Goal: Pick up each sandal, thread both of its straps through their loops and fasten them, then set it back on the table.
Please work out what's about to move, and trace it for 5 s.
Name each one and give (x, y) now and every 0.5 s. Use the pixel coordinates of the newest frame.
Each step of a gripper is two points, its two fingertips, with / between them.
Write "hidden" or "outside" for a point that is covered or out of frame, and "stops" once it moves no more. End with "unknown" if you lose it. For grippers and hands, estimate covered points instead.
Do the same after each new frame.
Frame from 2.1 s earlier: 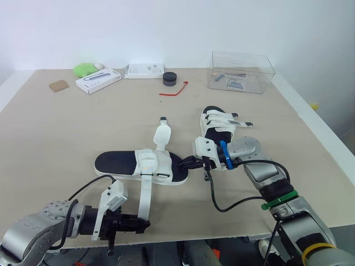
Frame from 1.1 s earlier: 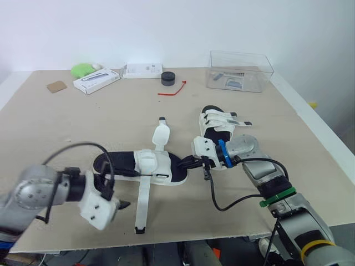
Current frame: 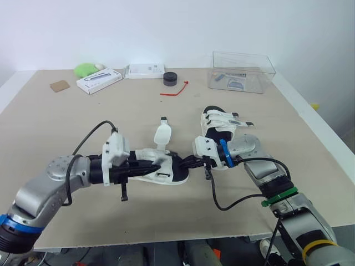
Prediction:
left gripper: (161, 167)/(159, 165) (157, 151)/(155, 149) (158, 149)/(156, 147) (160, 150)/(156, 146) (163, 152)/(155, 145) (165, 155)/(159, 146) (162, 145)/(153, 131) (161, 168)/(156, 153) (160, 187)/(157, 169) (164, 190)/(160, 171) (170, 180)/(167, 167)

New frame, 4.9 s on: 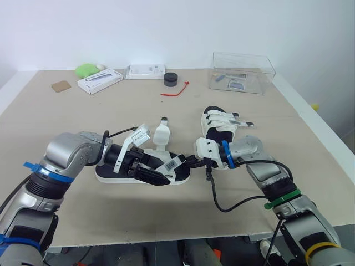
left gripper: (170, 182)/(166, 167) (169, 171)/(168, 168) (164, 162)/(163, 160) (158, 155)/(157, 154) (152, 149)/(150, 147) (144, 150)/(142, 149) (147, 141)/(145, 138) (152, 145)/(150, 142) (151, 156)/(150, 152) (149, 153)/(148, 151) (153, 143)/(152, 141)

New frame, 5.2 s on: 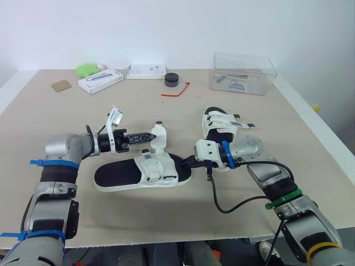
left gripper: (156, 137)/(155, 135) (169, 120)/(167, 119) (168, 118)/(166, 117) (167, 122)/(165, 120) (168, 145)/(166, 146) (169, 169)/(167, 171) (150, 167)/(147, 167) (136, 166)/(133, 162) (164, 191)/(158, 181) (179, 198)/(173, 187) (177, 181)/(173, 173)

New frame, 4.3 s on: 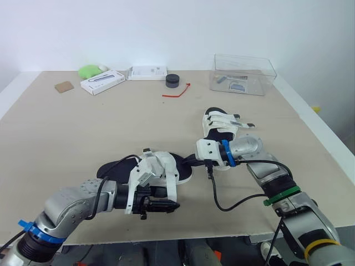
left gripper: (180, 206)/(172, 193) (178, 188)/(173, 179) (176, 170)/(173, 165) (175, 156)/(174, 154) (178, 158)/(176, 156) (175, 161)/(174, 159) (173, 164)/(171, 162) (172, 163)/(170, 161) (173, 164)/(171, 163) (175, 167)/(174, 165) (176, 169)/(175, 168)

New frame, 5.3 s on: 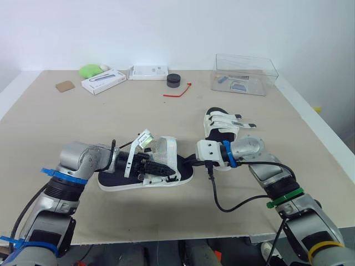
white and black strap sandal: (146, 170) (146, 170) (146, 170) (146, 170) (146, 170) (146, 171) (146, 169) (147, 163) (148, 159) stops
left gripper: (176, 173)/(174, 171) (175, 174)/(174, 172) (174, 179)/(172, 171) (180, 156)/(177, 154) (178, 167)/(176, 165) (173, 180)/(171, 172) (163, 209)/(160, 186) (166, 205)/(158, 183) (173, 196)/(163, 175) (176, 199)/(168, 180) (173, 189)/(170, 184)

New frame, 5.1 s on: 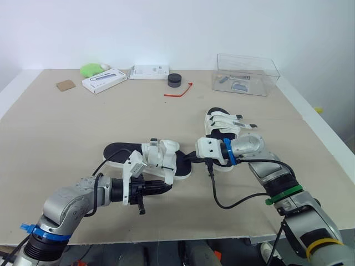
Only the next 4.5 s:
left gripper: (172, 187)/(171, 185) (165, 213)/(163, 210) (153, 216)/(154, 197) (158, 195)/(153, 195) (171, 185)/(163, 195) (176, 180)/(173, 182) (174, 155)/(172, 153) (172, 146)/(171, 145) (172, 147)/(170, 145) (165, 144)/(159, 132)

